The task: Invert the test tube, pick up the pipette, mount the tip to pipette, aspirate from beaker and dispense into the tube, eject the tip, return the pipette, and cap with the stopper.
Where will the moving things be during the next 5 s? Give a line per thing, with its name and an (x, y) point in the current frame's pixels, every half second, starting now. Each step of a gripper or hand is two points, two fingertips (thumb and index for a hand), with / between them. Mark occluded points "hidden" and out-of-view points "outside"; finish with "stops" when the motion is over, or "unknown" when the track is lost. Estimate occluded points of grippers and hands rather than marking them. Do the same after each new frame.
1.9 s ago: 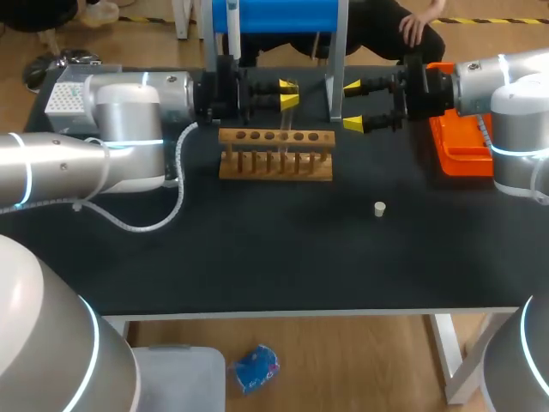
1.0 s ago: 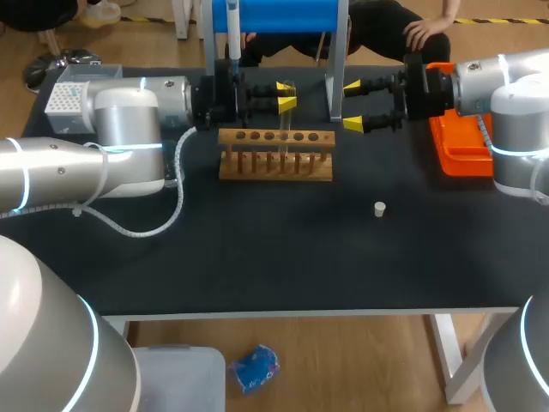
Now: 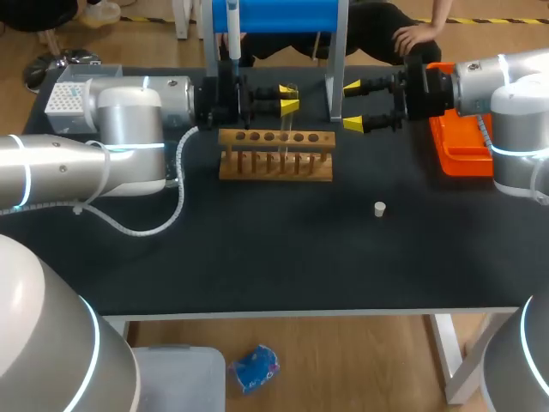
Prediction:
robot's left gripper: (298, 95)/(299, 101) (298, 96)/(299, 102) (295, 95)/(296, 101) (293, 96)/(294, 103) (293, 97)/(295, 105) (292, 88)/(297, 114) (290, 81)/(297, 106) (279, 73)/(286, 97) (273, 72)/(281, 96) (247, 73)/(259, 96) (204, 74)/(221, 94)

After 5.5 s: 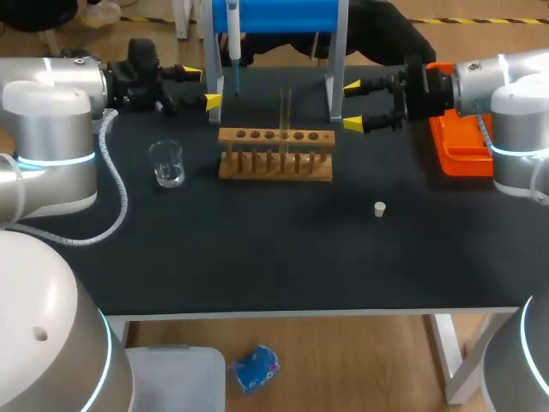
human hand on the right: outside outside outside outside outside (408, 40)/(400, 51) (398, 35)/(394, 48) (391, 31)/(390, 45) stops
robot's left gripper: (202, 75)/(219, 96) (165, 72)/(187, 90) (100, 82)/(129, 94) (90, 88)/(121, 99) (74, 92)/(106, 101) (47, 95)/(81, 104) (48, 94)/(83, 102) (43, 93)/(78, 100) (49, 91)/(86, 96) (57, 88)/(92, 89) (59, 87)/(94, 87)

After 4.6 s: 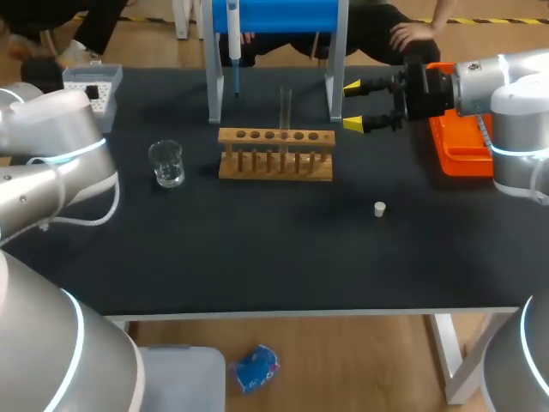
robot's left gripper: (58, 88)/(93, 88) (59, 87)/(94, 87) (58, 85)/(93, 86) (65, 86)/(84, 86) (68, 87)/(81, 87) (72, 87)/(75, 87) (71, 82)/(74, 82) (69, 71)/(72, 72) (79, 57)/(82, 57) (73, 56)/(75, 57) (91, 55)/(93, 56)

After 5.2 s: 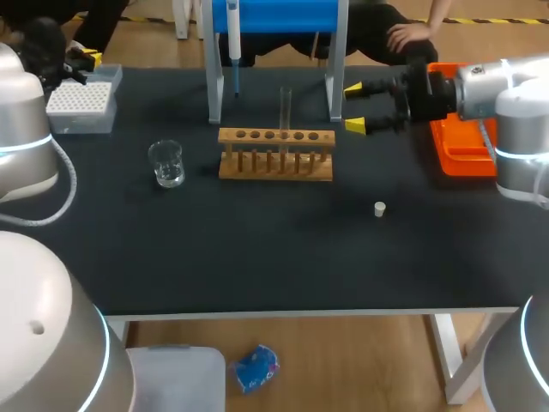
blue pipette tip: (98, 70) (104, 72) (106, 73) (124, 75) (148, 76) (173, 81) (204, 90) (232, 98) (263, 109) (297, 125) (311, 131)
robot's left gripper: (97, 55)/(99, 56) (102, 58)/(104, 59) (102, 58)/(104, 59) (132, 62)/(134, 64) (152, 60)/(153, 62) (173, 66)/(174, 68) (225, 76)/(225, 78) (228, 77)/(229, 79) (272, 95)/(273, 97) (307, 108)/(308, 110) (319, 114)/(319, 116)
robot's right gripper: (342, 124)/(341, 97) (353, 150)/(347, 121) (351, 153)/(345, 124) (347, 164)/(342, 133) stops

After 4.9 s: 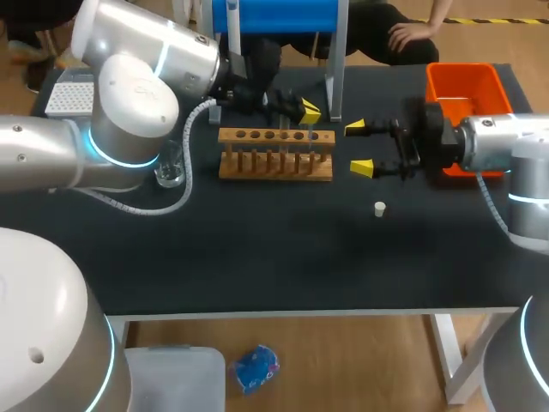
blue pipette tip: (311, 131) (311, 131) (311, 131) (311, 131) (311, 131) (311, 132) (318, 136) (335, 143) (352, 150) stops
robot's left gripper: (319, 114)/(319, 116) (319, 114)/(319, 116) (319, 114)/(319, 116) (319, 114)/(319, 116) (319, 114)/(319, 116) (320, 115)/(320, 117) (316, 105)/(322, 126) (315, 102)/(323, 129) (314, 101)/(323, 128) (265, 92)/(284, 118) (259, 93)/(279, 119)
robot's right gripper: (347, 164)/(342, 133) (341, 160)/(333, 128) (321, 153)/(312, 122) (305, 152)/(296, 122) (301, 144)/(297, 131) (300, 137)/(300, 134) (307, 137)/(306, 135) (338, 146)/(337, 144) (342, 156)/(342, 154) stops

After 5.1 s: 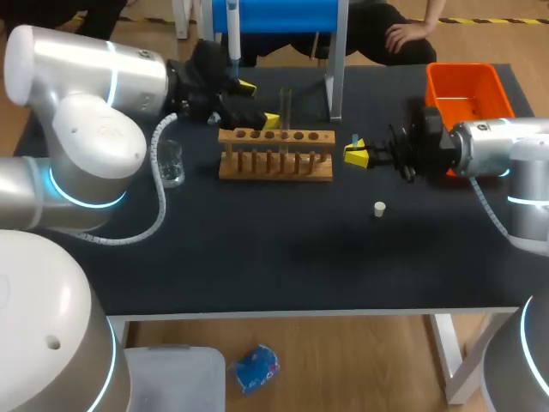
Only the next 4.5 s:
human hand on the left: outside outside outside (256, 34)/(250, 45) (268, 46)/(261, 51) (268, 43)/(255, 50) outside outside outside outside
human hand on the right: (385, 33)/(386, 47) (385, 33)/(386, 47) (386, 33)/(386, 47) (386, 33)/(387, 47) (387, 36)/(392, 47) (357, 41)/(356, 53) (347, 53)/(347, 62) (347, 58)/(347, 65) stops
robot's left gripper: (255, 91)/(276, 116) (201, 65)/(232, 86) (202, 63)/(235, 84) (188, 46)/(222, 67) (190, 14)/(221, 33) (201, 12)/(233, 30) (216, 18)/(250, 33) (217, 16)/(255, 26) (214, 13)/(254, 18) (214, 14)/(253, 16)

